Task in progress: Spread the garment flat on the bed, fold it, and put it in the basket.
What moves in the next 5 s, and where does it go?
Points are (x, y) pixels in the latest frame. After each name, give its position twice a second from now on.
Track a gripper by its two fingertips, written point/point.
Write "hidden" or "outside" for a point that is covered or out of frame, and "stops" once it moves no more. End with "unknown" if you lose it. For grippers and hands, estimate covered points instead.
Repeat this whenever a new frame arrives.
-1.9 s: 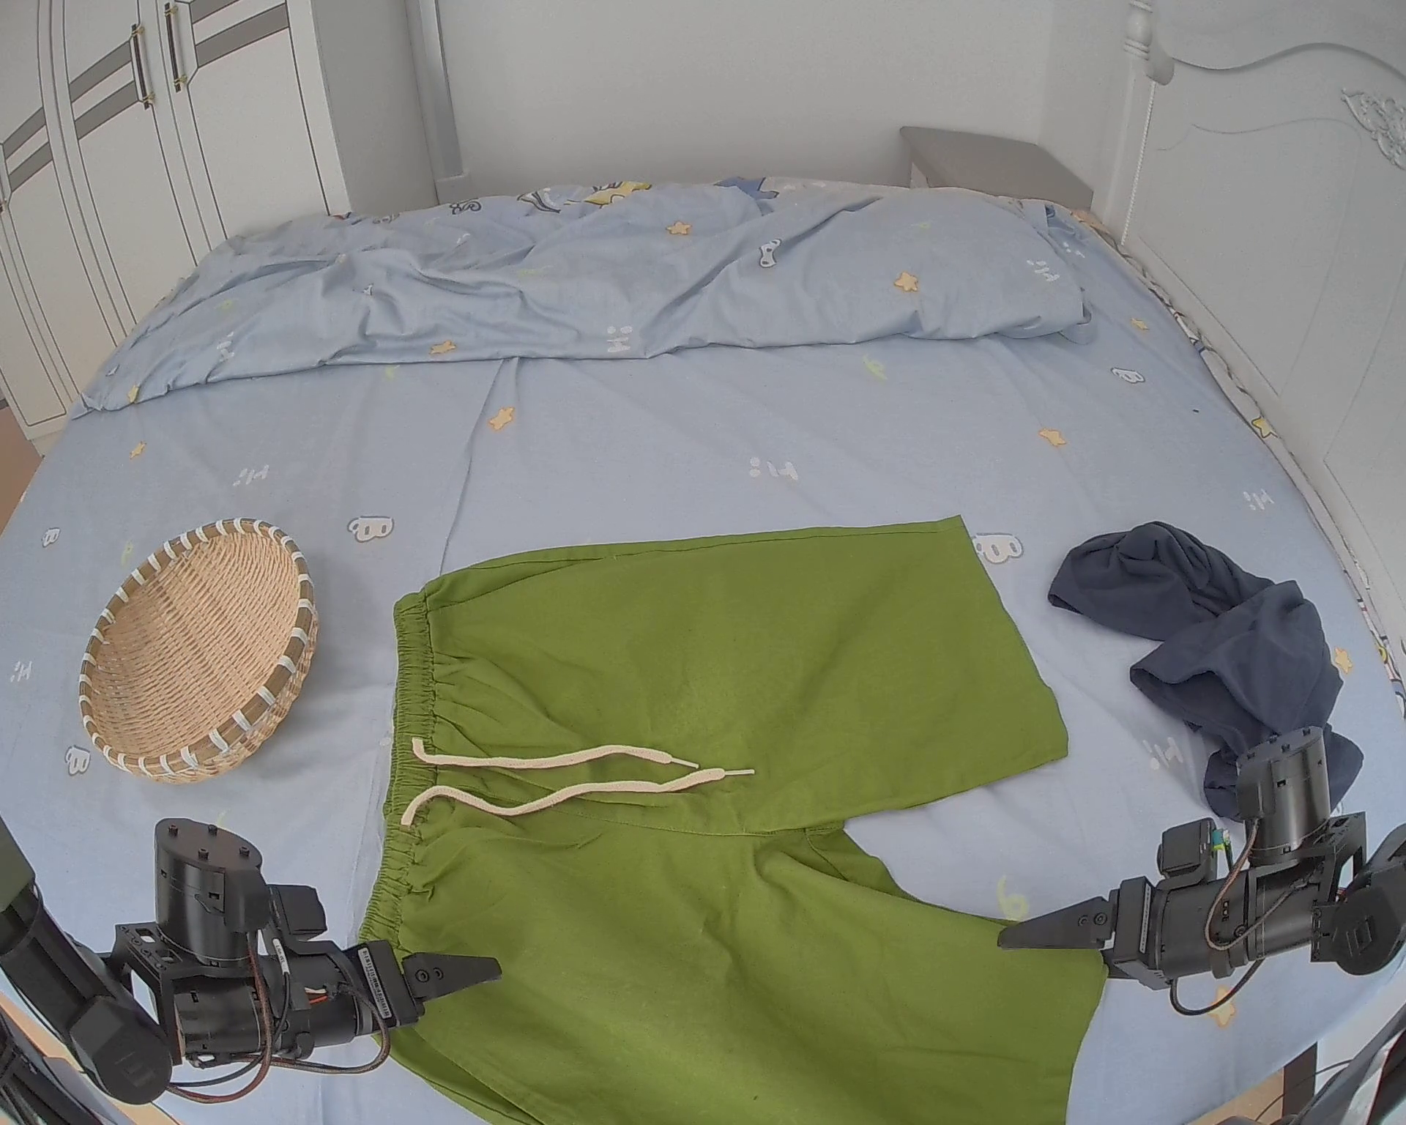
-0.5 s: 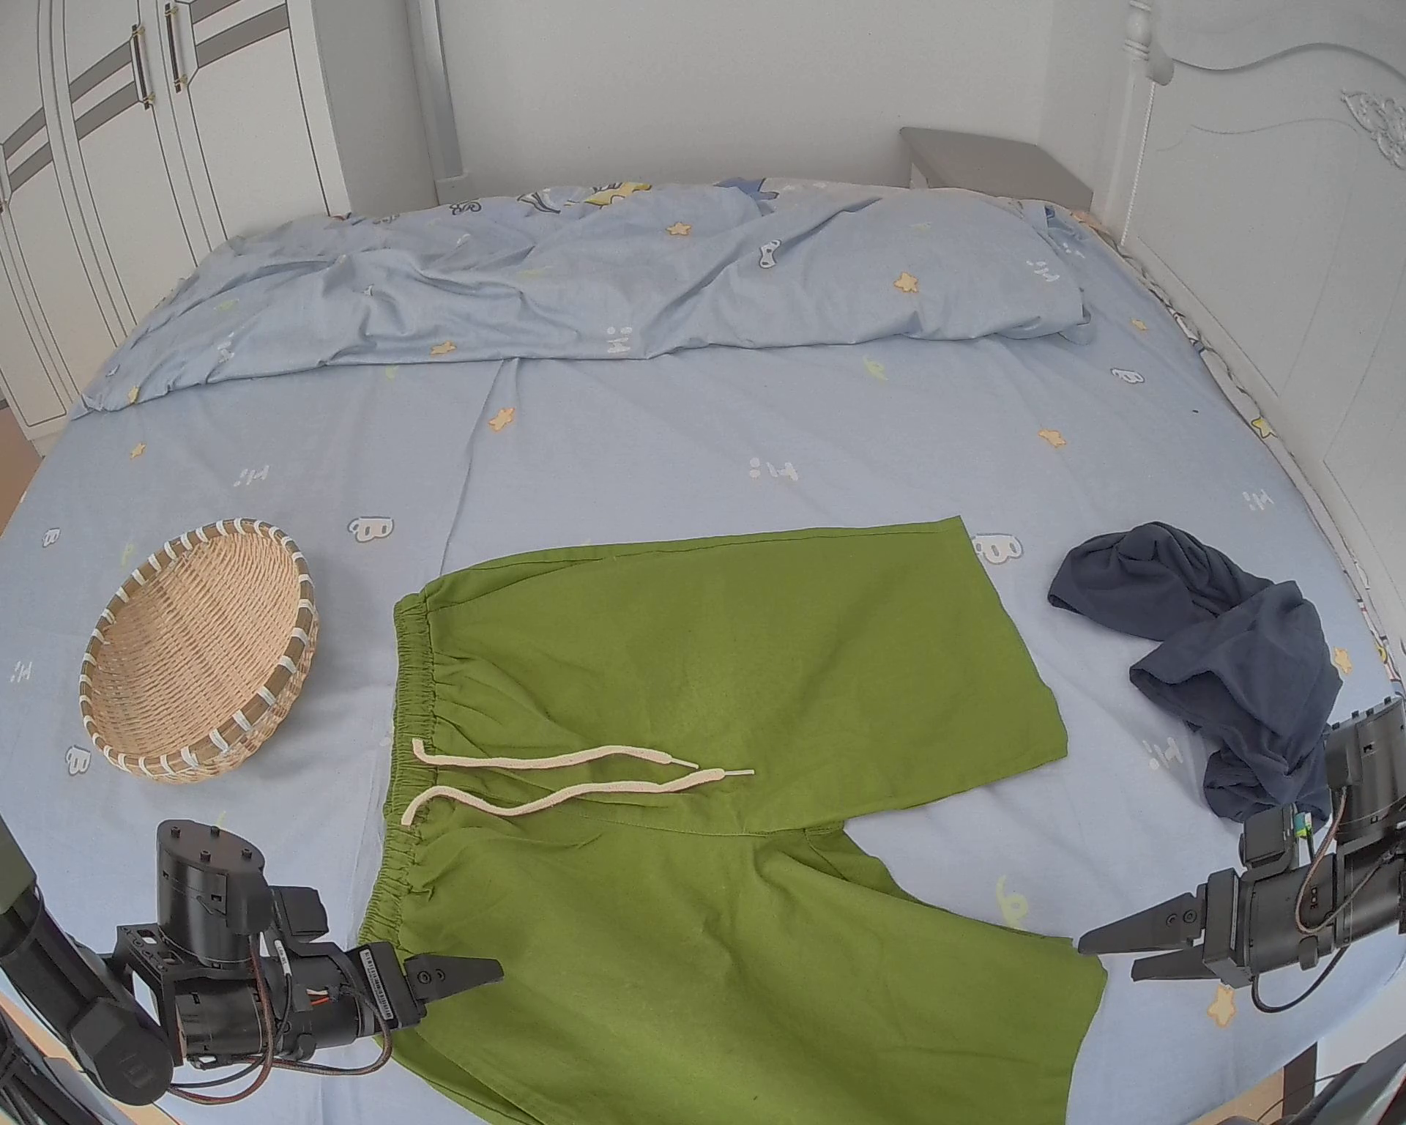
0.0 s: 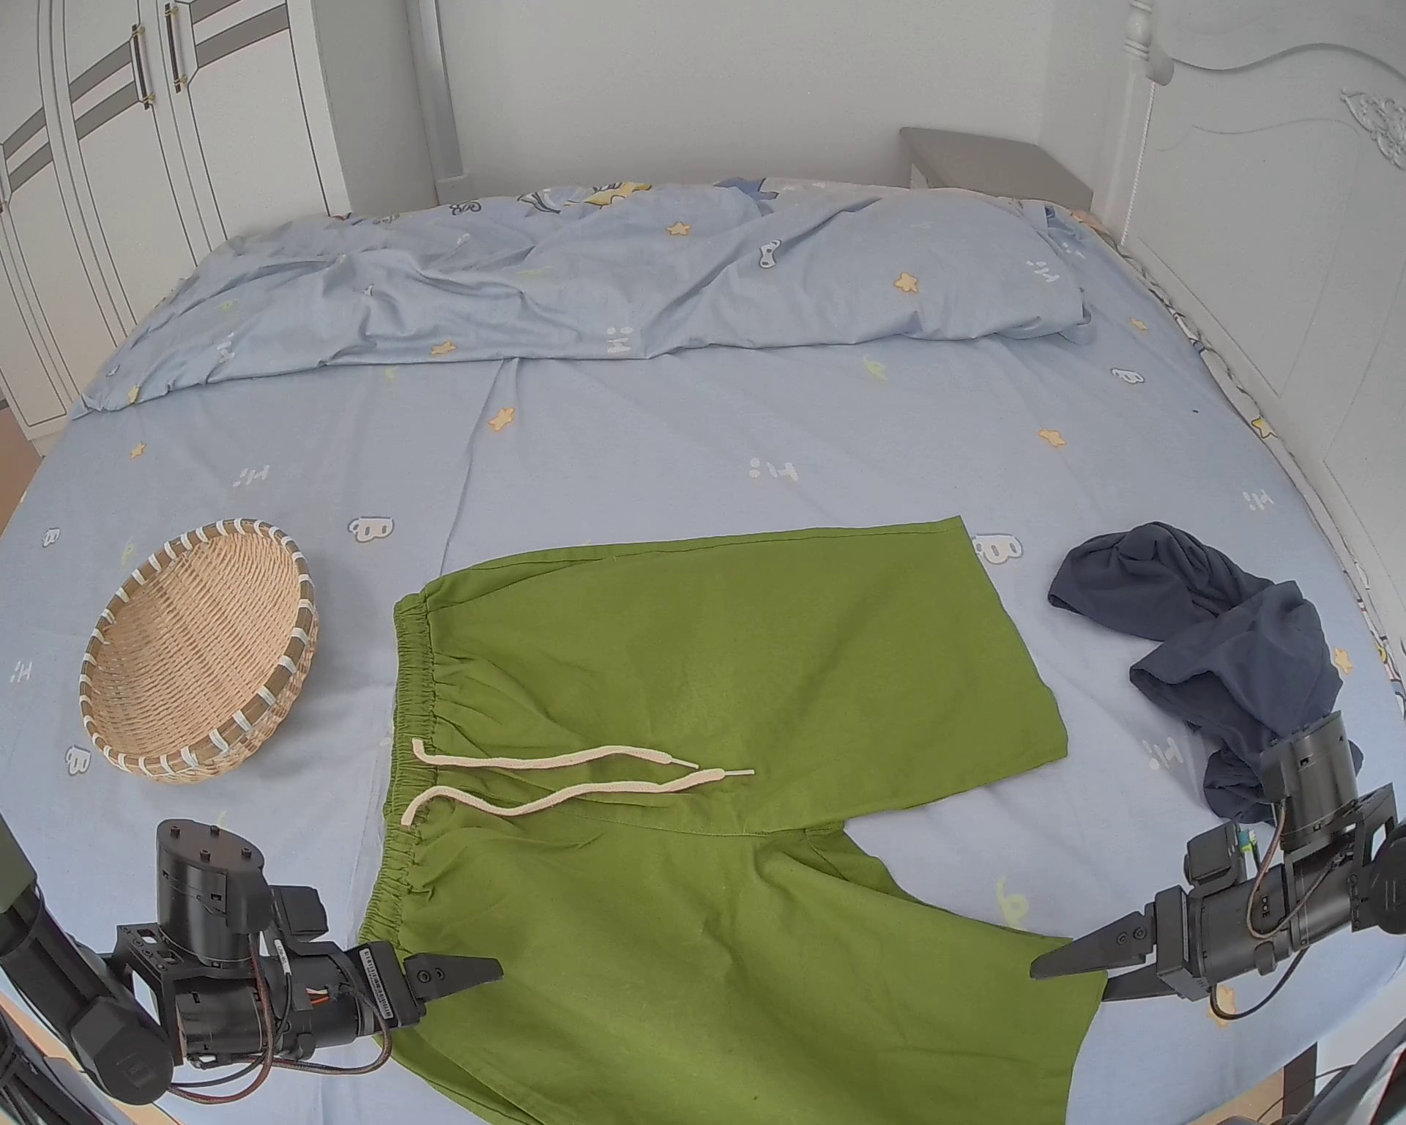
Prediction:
robot's right gripper: (1028, 972)/(1081, 994) (1000, 940)/(1051, 965) (1001, 834)/(1040, 883) (1063, 757)/(1087, 813) (1136, 734)/(1151, 794) (1094, 821)/(1117, 874) (1041, 849)/(1079, 900) (1034, 789)/(1071, 845) (1025, 781)/(1062, 837) (1041, 810)/(1044, 814) (1064, 803)/(1067, 807)

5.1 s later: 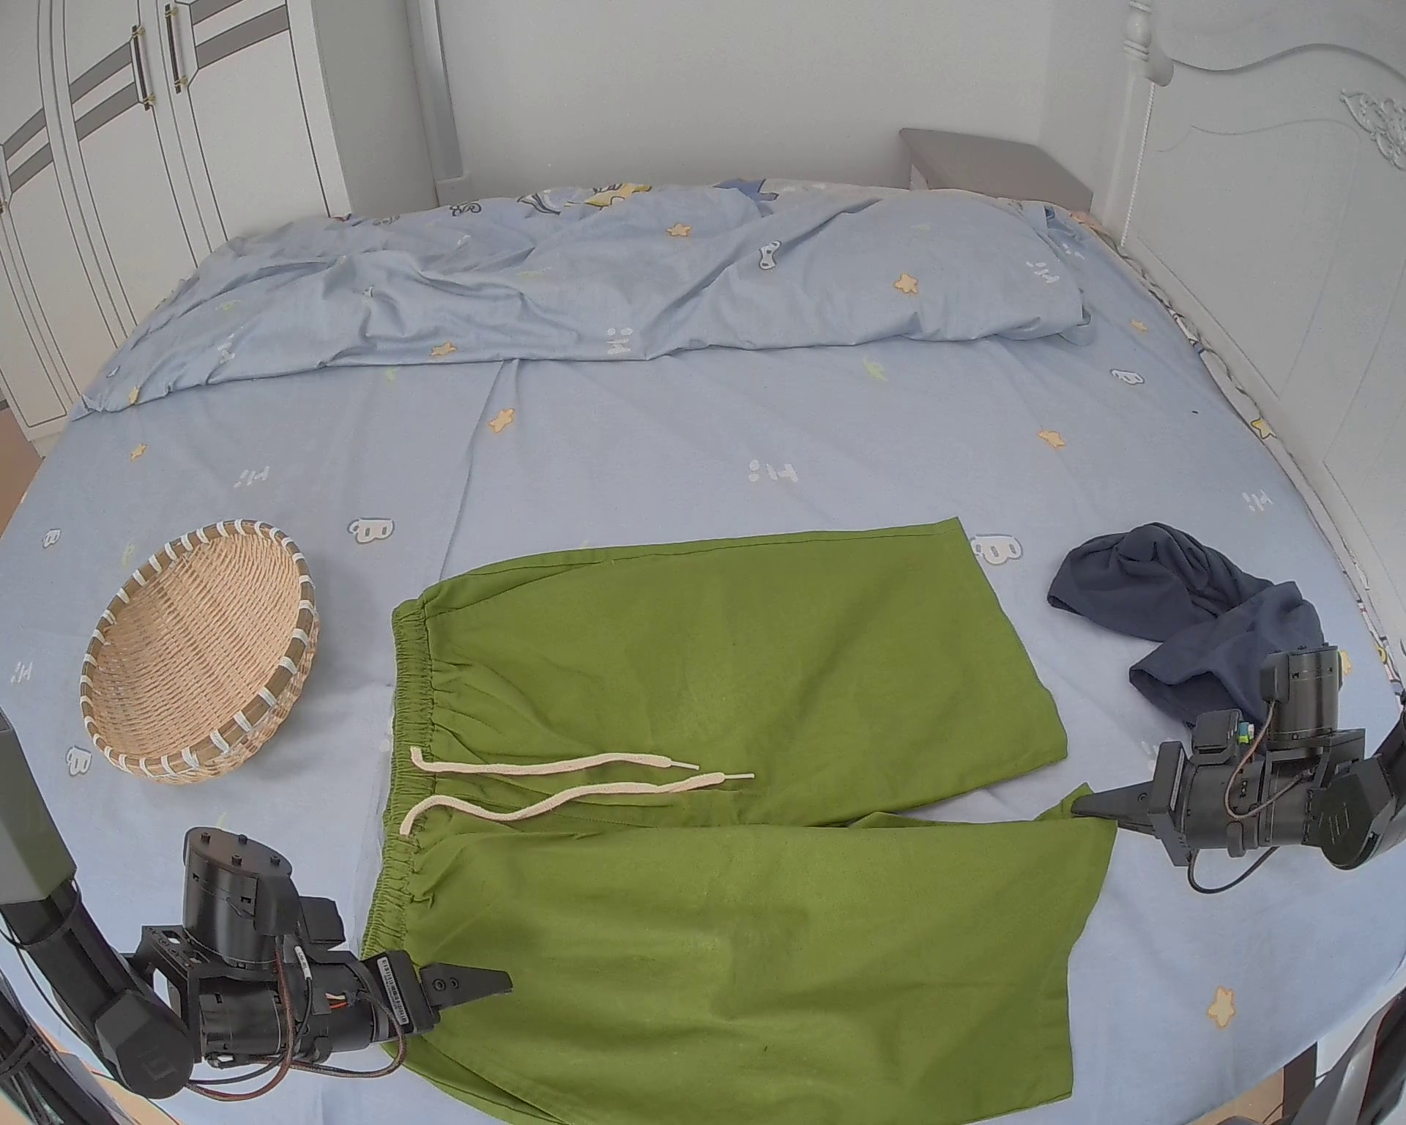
robot's left gripper: (414, 1006)/(496, 981) (414, 1006)/(496, 981) (404, 993)/(468, 956) (347, 990)/(393, 963) (349, 1023)/(397, 1001) (351, 1030)/(402, 1009) (359, 1002)/(393, 985) (374, 995)/(379, 992) (372, 1009)/(378, 1006) stops
robot's right gripper: (1071, 806)/(1073, 810) (1055, 801)/(1088, 837) (1100, 794)/(1135, 836) (1094, 835)/(1127, 865) (1085, 855)/(1119, 880) (1071, 885)/(1108, 908) (1070, 907)/(1108, 927) (1051, 1015)/(1098, 1004) (1015, 1107)/(1070, 1075) outside/(1052, 1095) (1033, 1103)/(1039, 1100)

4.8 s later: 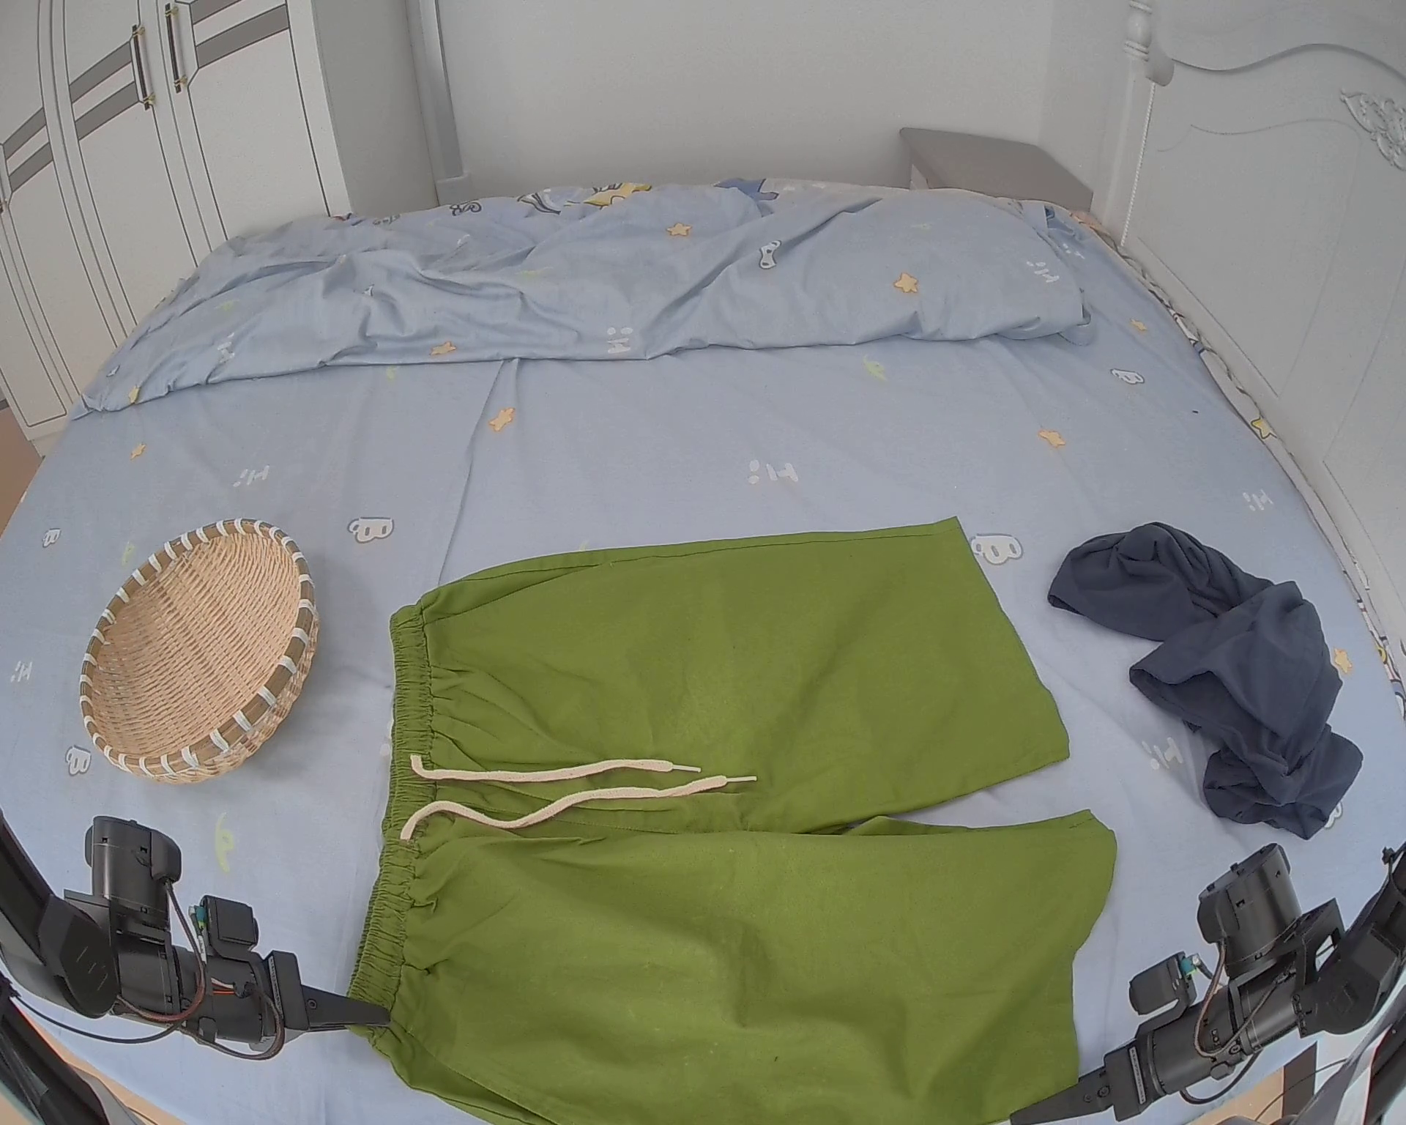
green shorts: (734, 833) (736, 829) (737, 825) (740, 783) (743, 714) (747, 705) (747, 701) (738, 691) (735, 687) stops
robot's left gripper: (374, 1010)/(380, 1008) (374, 1015)/(380, 1012) (374, 1015)/(379, 1009) (340, 897)/(343, 886) (329, 773)/(333, 760) (354, 696)/(358, 683) (370, 664)/(375, 652) (370, 641)/(374, 630) (382, 632)/(387, 621) (384, 635)/(388, 624) (388, 643)/(394, 629)
robot's right gripper: (1005, 1121)/(1044, 1098) (1044, 1093)/(1050, 1090) (1086, 1043)/(1092, 1041) (1145, 830)/(1150, 831) (1119, 661)/(1124, 664) (1099, 604)/(1104, 608) (1058, 583)/(1065, 587) (1019, 541)/(1025, 546) (984, 535)/(991, 539) (975, 522)/(982, 525) (965, 531)/(972, 534)

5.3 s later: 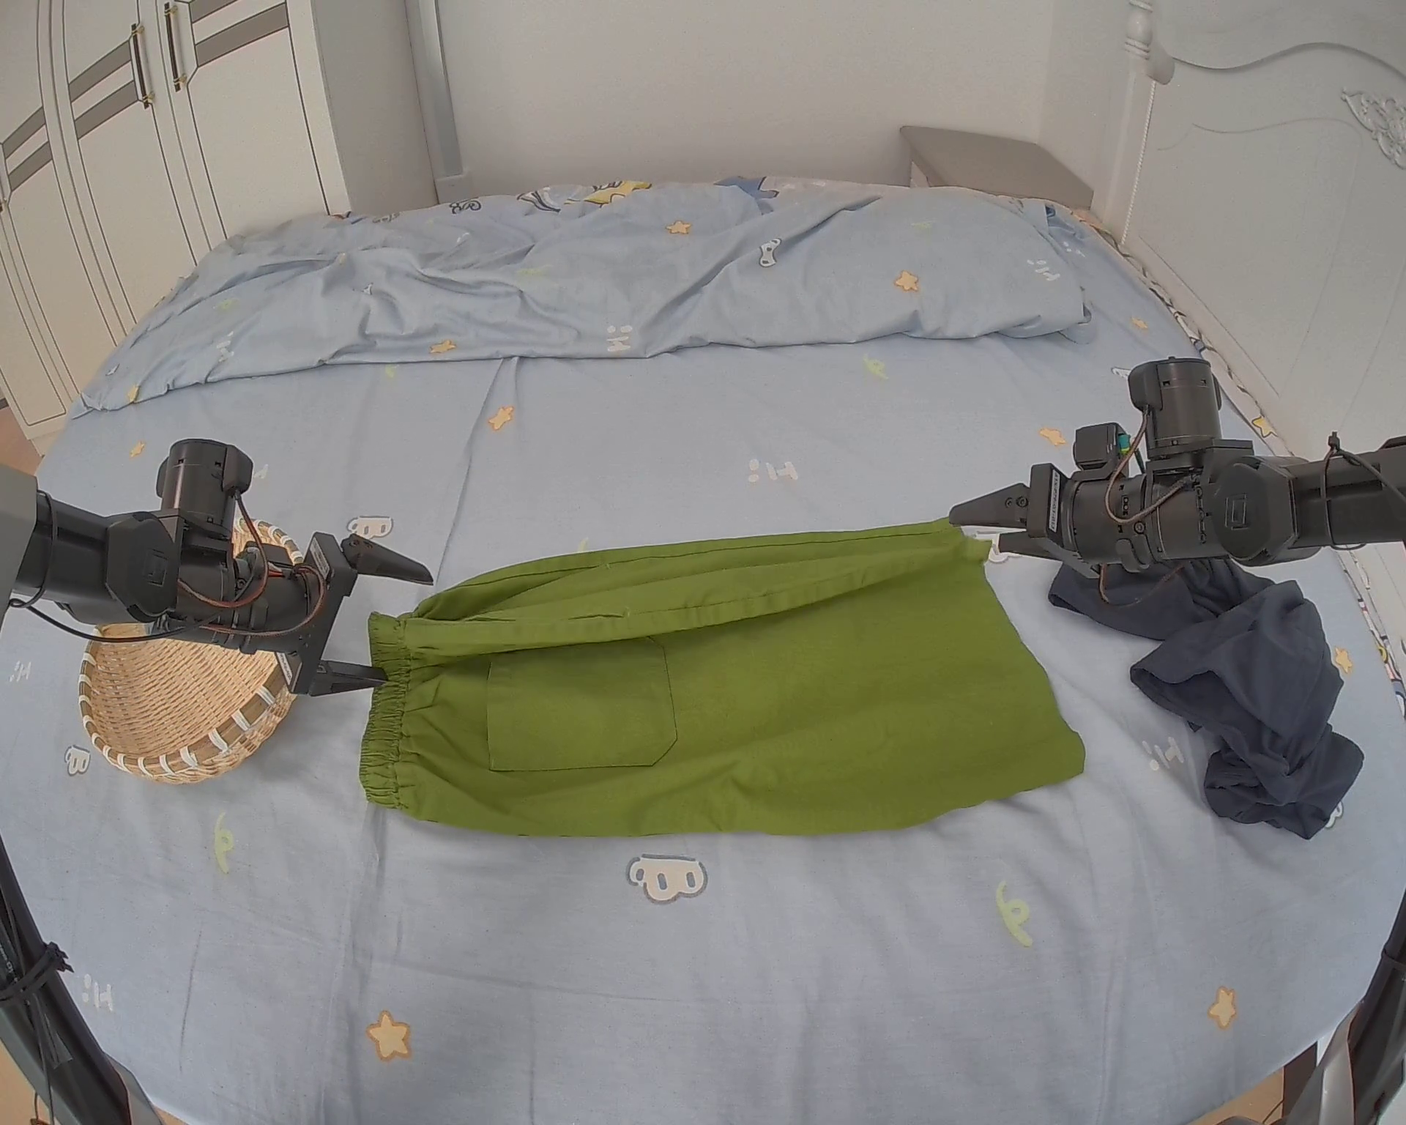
robot's left gripper: (379, 665)/(419, 572) (397, 608)/(433, 509) (411, 569)/(435, 469) (364, 600)/(388, 499) (382, 696)/(408, 620) (383, 711)/(409, 634) (380, 713)/(408, 640) (404, 721)/(437, 653) (419, 711)/(452, 647) (425, 682)/(430, 671) (423, 681)/(428, 670)
robot's right gripper: (947, 520)/(994, 545) (944, 510)/(1008, 546) (953, 507)/(1017, 544) (1000, 506)/(1064, 549) (1049, 514)/(1108, 560) (1043, 523)/(1103, 568) (1039, 529)/(1098, 573) (1034, 533)/(1094, 575) (1032, 533)/(1092, 575) (1008, 588)/(1072, 621) (981, 658)/(1046, 684)

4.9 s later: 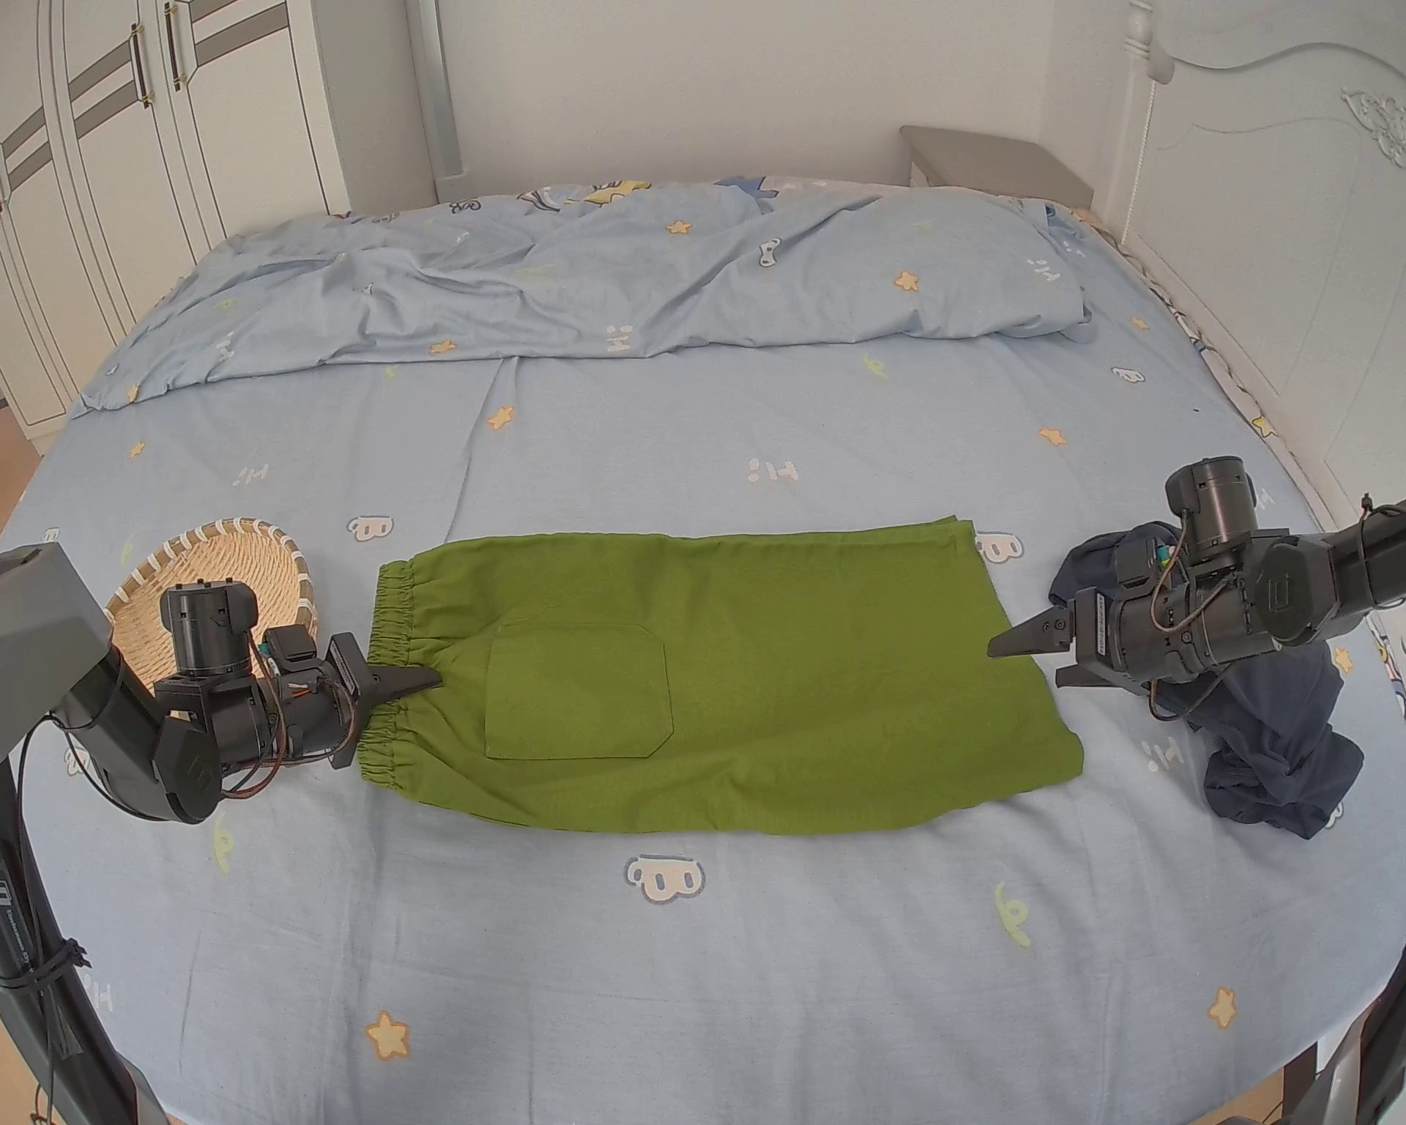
green shorts: (716, 679) (716, 679) (715, 680) (714, 681) (725, 693) (735, 747) (742, 864) (724, 932) (666, 927) (609, 923) (628, 921)
robot's left gripper: (423, 681)/(428, 670) (421, 681)/(427, 670) (421, 681)/(427, 670) (421, 680)/(426, 668) (422, 683)/(427, 672) (404, 706)/(410, 693) (382, 874)/(391, 865) (369, 932)/(377, 925) (330, 934)/(339, 928) (236, 835)/(249, 830) (303, 832)/(321, 832)
robot's right gripper: (985, 652)/(1050, 678) (964, 659)/(1028, 685) (941, 681)/(998, 708) (972, 678)/(1003, 702) (986, 687)/(990, 691) (1050, 713)/(1054, 716) (1087, 871)/(1091, 873) (1074, 950)/(1097, 953) (1088, 889)/(1131, 890) (1085, 767)/(1137, 767) (1085, 743)/(1138, 740)

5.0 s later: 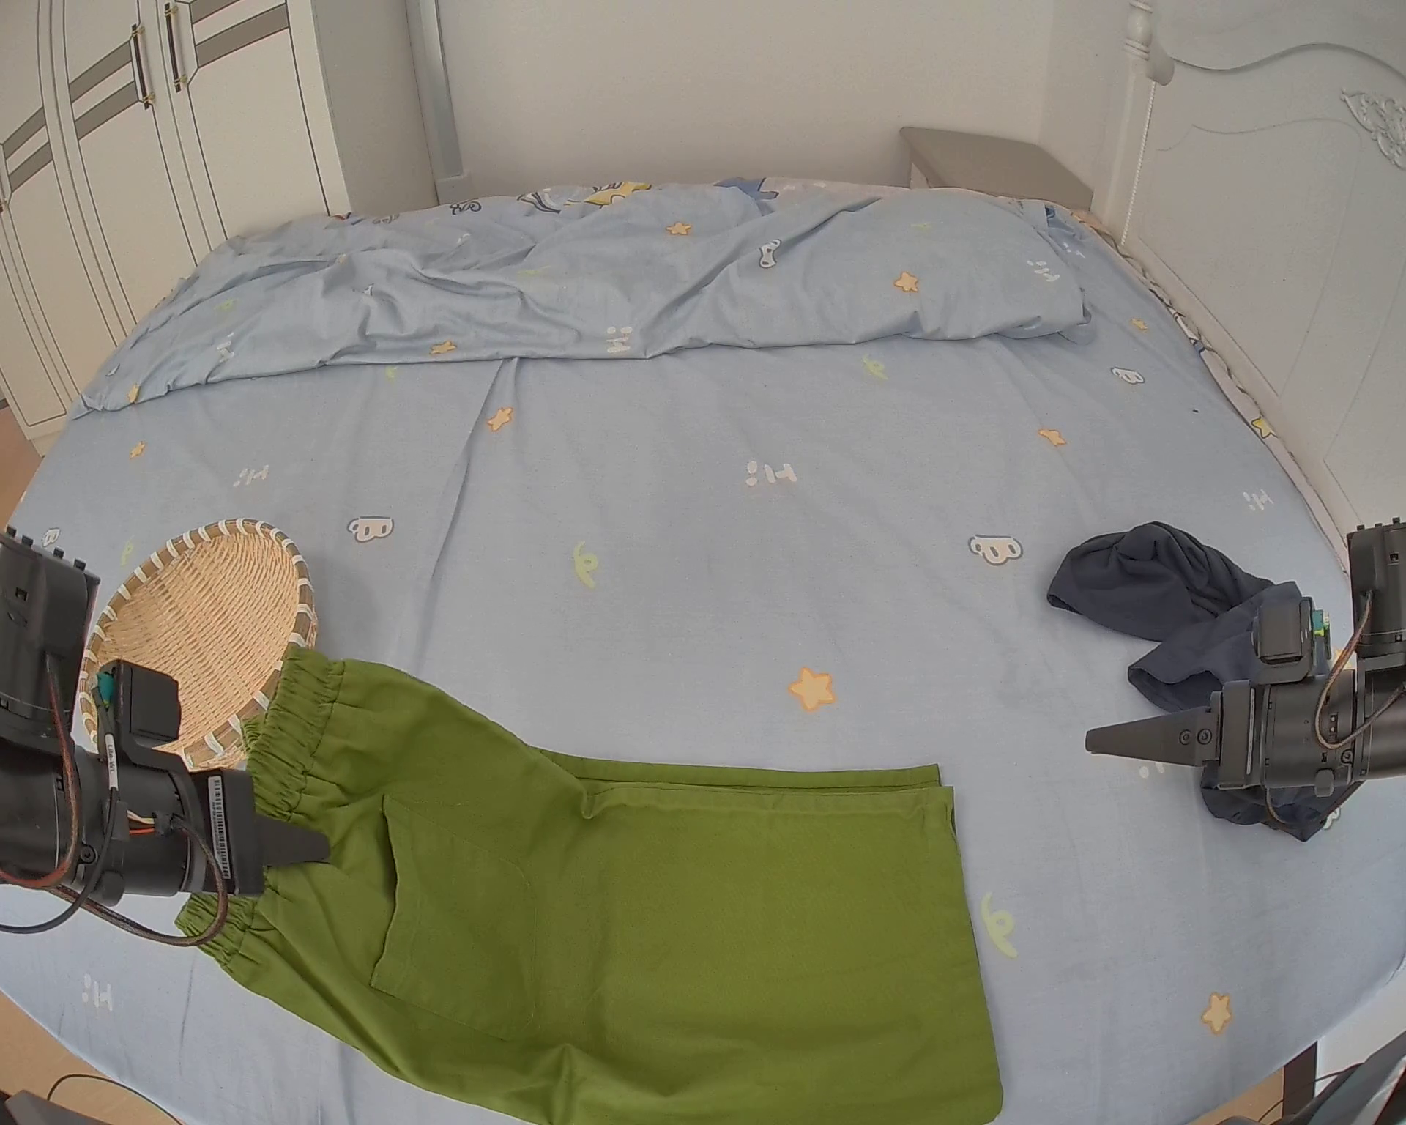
green shorts: (628, 921) (701, 914) (773, 927) (780, 938) (781, 944) (780, 945) (780, 945) (778, 942) (773, 936) (665, 907) (584, 883)
robot's left gripper: (303, 832)/(321, 832) (495, 827)/(522, 823) (763, 900)/(797, 898) (828, 922)/(931, 912) (798, 893)/(964, 839) (549, 917)/(643, 868) (559, 943)/(634, 913) (657, 969)/(737, 962) (666, 945)/(673, 943) (572, 916)/(579, 912) (449, 775)/(456, 770)
robot's right gripper: (1085, 743)/(1138, 740) (1092, 737)/(1146, 734) (1090, 744)/(1144, 739) (1086, 750)/(1141, 743) (1082, 756)/(1137, 748) (1093, 749)/(1144, 738) (1103, 747)/(1152, 731) (1090, 768)/(1139, 746) (1082, 777)/(1133, 753) (1079, 774)/(1134, 752) (1065, 778)/(1126, 758)

